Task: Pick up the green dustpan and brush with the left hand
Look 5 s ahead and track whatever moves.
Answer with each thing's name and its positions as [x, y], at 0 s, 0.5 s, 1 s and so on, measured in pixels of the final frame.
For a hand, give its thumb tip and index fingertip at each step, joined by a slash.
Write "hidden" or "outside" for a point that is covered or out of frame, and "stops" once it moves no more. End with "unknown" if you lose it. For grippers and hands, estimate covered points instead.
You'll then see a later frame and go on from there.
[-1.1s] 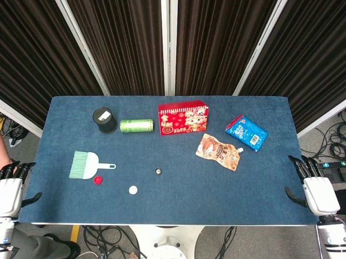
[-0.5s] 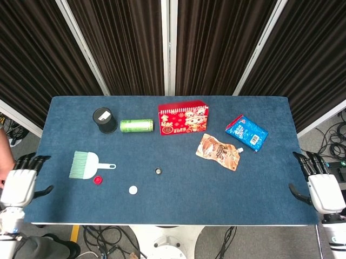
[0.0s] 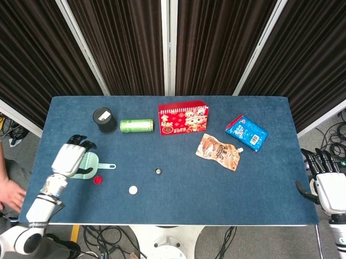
mint green hand brush: [88, 165] [88, 165] [88, 165] [88, 165] [88, 165] [91, 164] [93, 165] [94, 176] [106, 183] [129, 187] [137, 181]
left robot hand: [92, 169]/[96, 147] [102, 166]/[106, 156] [105, 169]/[110, 159] [105, 169]/[111, 158] [106, 169]/[111, 159] [106, 168]/[110, 158] [104, 165]/[105, 155] [103, 173]/[102, 164] [115, 180]/[114, 171] [139, 185]/[138, 176] [149, 181]/[148, 172]
human hand: [2, 209]/[20, 212] [8, 220]/[17, 220] [8, 219]/[17, 217] [12, 223]/[20, 212] [9, 221]/[18, 212] [8, 217]/[14, 210] [6, 215]/[12, 210] [5, 216]/[12, 210] [4, 213]/[9, 208] [0, 208]/[2, 201] [0, 187]/[1, 196]

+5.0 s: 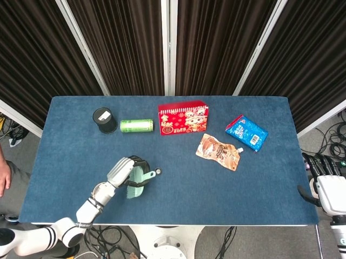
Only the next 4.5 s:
mint green hand brush: [137, 181] [132, 183] [141, 179] [151, 173] [153, 171] [143, 174] [149, 173] [151, 166] [134, 160] [112, 161]
left robot hand: [149, 181]/[148, 172] [144, 183]/[143, 173] [151, 178]/[150, 168] [163, 169]/[161, 161] [165, 167]/[163, 158] [155, 169]/[153, 160] [161, 168]/[159, 159] [163, 161]/[162, 152] [147, 157]/[148, 147] [128, 163]/[135, 151]
human hand: [0, 187]/[1, 196] [0, 192]/[2, 201] stops

